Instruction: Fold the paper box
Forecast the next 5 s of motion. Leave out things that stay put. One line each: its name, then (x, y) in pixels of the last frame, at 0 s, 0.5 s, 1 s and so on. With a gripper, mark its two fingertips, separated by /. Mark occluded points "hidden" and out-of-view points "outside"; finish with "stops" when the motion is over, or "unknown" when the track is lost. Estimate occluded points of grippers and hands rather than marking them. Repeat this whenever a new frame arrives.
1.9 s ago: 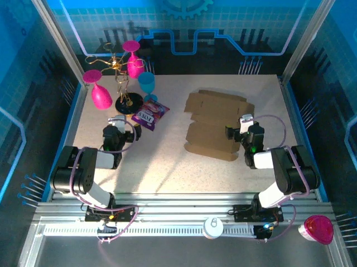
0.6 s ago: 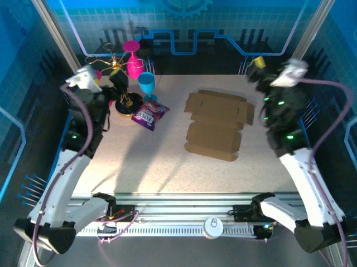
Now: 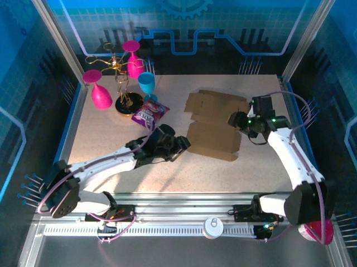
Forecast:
brown cardboard box: (217, 124) (217, 124) (215, 126) (211, 130) (207, 133) (188, 138) (188, 138) (187, 137) (186, 137) (186, 136) (200, 111)
robot's left gripper: (182, 152)/(189, 145) (223, 143)/(228, 138) (180, 159)/(187, 157) (199, 143)/(206, 139) (207, 155)/(214, 152) (184, 152)/(192, 149) (185, 146)/(193, 143) (184, 148)/(192, 146) (184, 148)/(192, 146) (184, 147)/(193, 145) (196, 119)/(207, 112)
robot's right gripper: (231, 122)/(241, 128) (242, 121)/(249, 129) (249, 114)/(258, 123) (247, 110)/(256, 119) (246, 110)/(255, 119) (235, 122)/(245, 130) (223, 126)/(233, 132) (220, 130)/(229, 135) (222, 131)/(226, 133) (223, 134)/(224, 134) (233, 114)/(233, 114)

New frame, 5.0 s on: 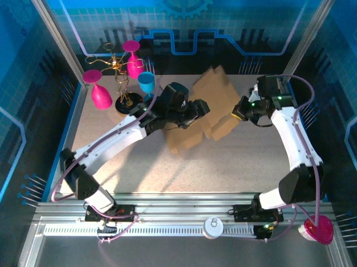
brown cardboard box: (200, 111) (209, 104) (211, 103) (210, 102) (209, 98) (208, 94) (209, 90) (229, 93) (231, 118) (222, 132) (218, 131)
robot's left gripper: (197, 119)/(207, 112) (210, 119)/(216, 103) (219, 113)/(222, 98) (223, 94)/(223, 94) (217, 82)/(217, 82) (218, 79)/(218, 79) (218, 79)/(218, 79) (207, 96)/(208, 82) (166, 103)/(171, 90) (187, 99)/(192, 90) (200, 108)/(205, 99)
robot's right gripper: (233, 114)/(233, 114) (241, 96)/(241, 96) (238, 93)/(238, 94) (238, 94)/(238, 94) (259, 82)/(254, 100) (253, 85)/(246, 98) (251, 86)/(249, 89) (264, 81)/(264, 81) (251, 91)/(251, 91) (221, 98)/(222, 99) (219, 100)/(219, 100)

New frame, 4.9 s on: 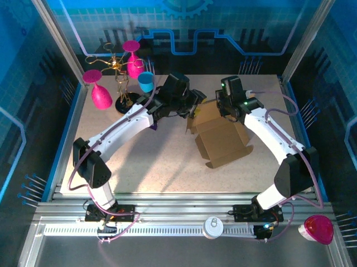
brown cardboard box: (219, 131) (216, 132) (215, 133) (213, 134) (209, 135) (204, 137) (203, 135) (202, 133) (202, 130) stops
robot's left gripper: (199, 109)/(204, 101) (197, 110)/(203, 100) (197, 109)/(203, 99) (199, 107)/(201, 103) (198, 106)/(199, 105) (187, 108)/(187, 108) (186, 107)/(186, 106) (185, 105)/(185, 105) (163, 117)/(167, 111) (163, 131)/(165, 126) (175, 125)/(176, 120)
robot's right gripper: (219, 99)/(219, 99) (218, 99)/(218, 99) (217, 101)/(217, 101) (218, 100)/(218, 101) (217, 103)/(217, 105) (216, 100)/(215, 110) (210, 101)/(210, 103) (210, 102)/(210, 102) (216, 100)/(216, 100) (221, 99)/(221, 100) (221, 99)/(221, 99)

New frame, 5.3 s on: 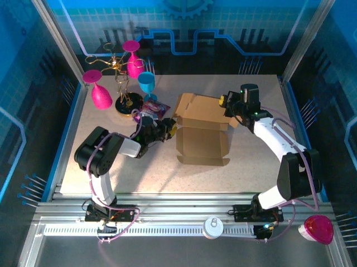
brown cardboard box: (203, 129) (205, 128) (207, 129) (204, 122) (204, 126) (206, 131) (210, 134) (210, 133) (211, 130) stops
robot's left gripper: (176, 127)/(177, 123) (179, 128)/(182, 122) (177, 132)/(184, 128) (160, 140)/(167, 133) (165, 116)/(175, 115) (165, 121)/(174, 121) (162, 131)/(168, 132) (172, 131)/(179, 134) (179, 132)/(185, 136) (182, 131)/(189, 135) (183, 133)/(190, 137)
robot's right gripper: (221, 99)/(221, 100) (222, 98)/(222, 98) (222, 97)/(222, 97) (217, 96)/(217, 96) (213, 98)/(213, 99) (210, 103)/(210, 103) (206, 107)/(206, 107) (204, 106)/(204, 106) (204, 106)/(204, 106) (204, 103)/(204, 103) (206, 107)/(206, 107)

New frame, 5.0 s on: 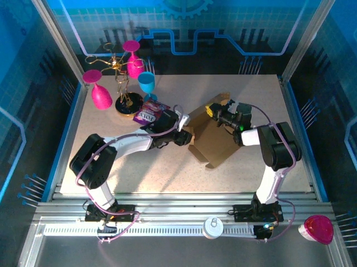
brown cardboard box: (212, 130) (213, 130) (213, 128) (212, 126) (211, 124) (210, 124) (207, 126) (204, 127) (203, 126) (205, 127) (204, 131)
robot's left gripper: (183, 133)/(190, 137) (185, 131)/(192, 135) (184, 128)/(192, 130) (184, 125)/(188, 126) (183, 122)/(188, 123) (183, 118)/(183, 118) (182, 118)/(182, 118) (177, 116)/(177, 116) (175, 114)/(175, 114) (174, 117)/(174, 117) (173, 120)/(173, 120)
robot's right gripper: (206, 107)/(206, 107) (207, 106)/(207, 106) (208, 105)/(208, 105) (209, 104)/(209, 104) (209, 103)/(209, 103) (209, 102)/(209, 102) (209, 101)/(208, 105) (231, 85)/(231, 96) (240, 91)/(245, 102) (240, 90)/(246, 99) (226, 90)/(233, 97)

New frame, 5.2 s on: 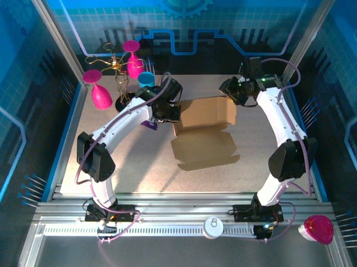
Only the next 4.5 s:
brown cardboard box: (204, 132) (204, 131) (204, 132) (204, 133) (205, 133) (205, 132) (208, 129) (208, 129) (206, 123) (205, 118)
robot's left gripper: (173, 120)/(173, 120) (173, 120)/(173, 120) (173, 120)/(173, 120) (173, 120)/(174, 120) (174, 121)/(174, 121) (174, 119)/(174, 119) (175, 115)/(175, 115) (175, 114)/(175, 114) (176, 110)/(177, 110) (175, 105)/(175, 105)
robot's right gripper: (222, 91)/(228, 98) (221, 90)/(229, 97) (220, 87)/(227, 94) (217, 96)/(224, 102) (217, 99)/(217, 100) (229, 97)/(233, 105) (230, 121)/(235, 127) (227, 123)/(230, 125) (227, 117)/(227, 117) (223, 112)/(223, 112)

